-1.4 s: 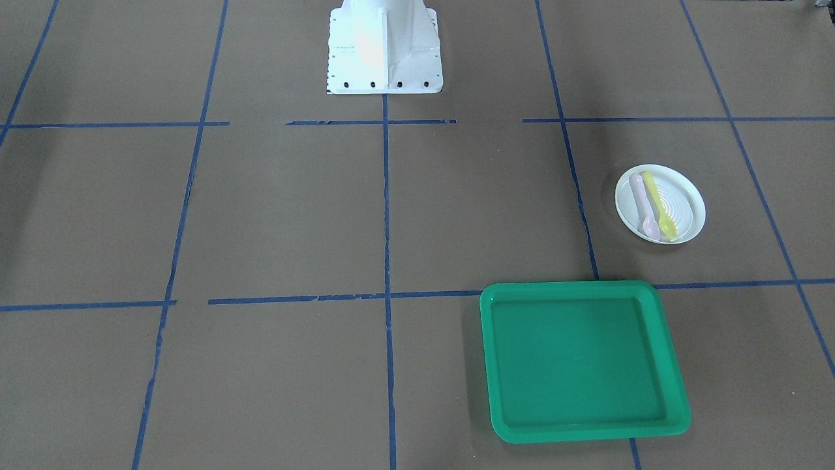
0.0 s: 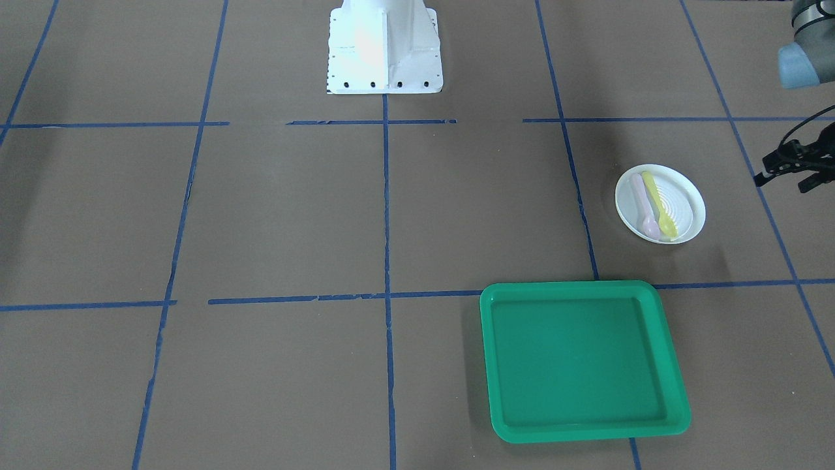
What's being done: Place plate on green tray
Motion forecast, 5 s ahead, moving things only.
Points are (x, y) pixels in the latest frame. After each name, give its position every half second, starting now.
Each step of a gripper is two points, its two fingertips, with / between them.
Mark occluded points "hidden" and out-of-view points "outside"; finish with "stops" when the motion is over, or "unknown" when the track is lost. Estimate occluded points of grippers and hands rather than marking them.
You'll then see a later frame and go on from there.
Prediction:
white round plate: (660, 204) (660, 204) (660, 204) (646, 202) (627, 199) (601, 210) (576, 245) (580, 289) (584, 334) (583, 361) (577, 366)
yellow plastic spoon: (660, 206) (660, 206) (660, 206) (645, 204) (625, 201) (599, 213) (575, 247) (579, 291) (583, 334) (584, 361) (579, 367)
pink plastic spoon: (645, 208) (645, 208) (645, 208) (630, 206) (609, 203) (582, 214) (559, 250) (564, 296) (569, 343) (570, 371) (565, 376)
robot's left gripper: (799, 189)/(759, 183) (727, 194)/(691, 194) (714, 195)/(682, 196) (704, 196)/(681, 197) (680, 196)/(680, 196) (639, 197)/(638, 197) (613, 240)/(613, 240) (615, 289)/(615, 290) (618, 315)/(617, 316) (618, 323)/(615, 326) (644, 312)/(627, 326)

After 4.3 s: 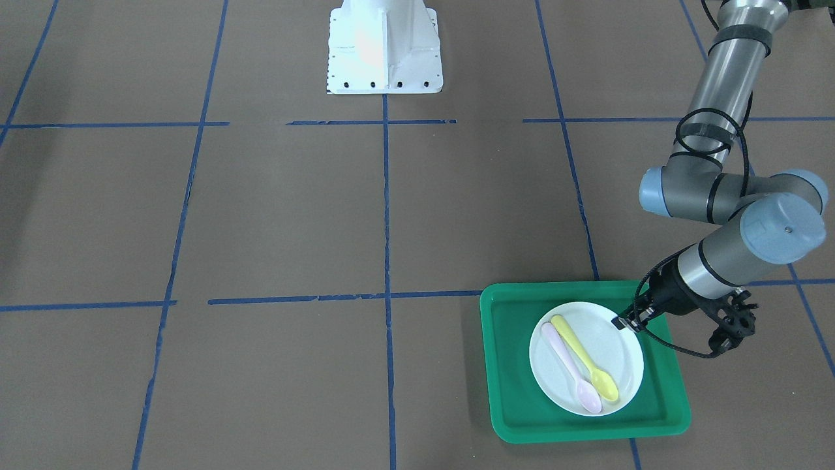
robot's left gripper: (618, 323)/(617, 324) (626, 318)/(614, 330) (690, 286)/(670, 295) (826, 252)/(797, 248) outside outside stops

